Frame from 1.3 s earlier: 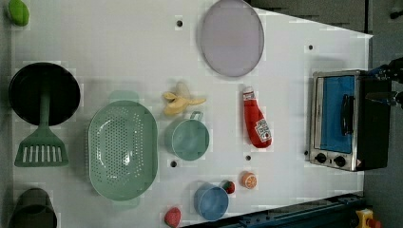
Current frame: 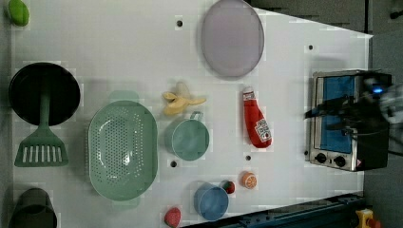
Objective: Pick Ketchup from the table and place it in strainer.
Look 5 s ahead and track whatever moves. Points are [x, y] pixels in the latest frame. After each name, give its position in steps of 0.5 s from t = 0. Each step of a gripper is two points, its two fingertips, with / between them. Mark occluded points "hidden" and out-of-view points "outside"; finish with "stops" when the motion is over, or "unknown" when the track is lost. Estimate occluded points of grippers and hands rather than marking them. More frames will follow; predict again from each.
red ketchup bottle: [257, 120] [257, 120] [256, 120] [257, 120] [259, 116] [300, 105] [282, 112] [203, 136] [129, 156] [118, 154] [118, 154]
black robot gripper: [305, 115]/[326, 128] [285, 120]/[301, 128] [265, 125]/[276, 128] [247, 129]/[254, 128] [248, 126]/[256, 126] [287, 116]/[300, 118] [267, 126]/[284, 131] [188, 152]/[204, 161] [122, 175]/[135, 176] [153, 158]/[166, 163] [269, 116]/[297, 138]

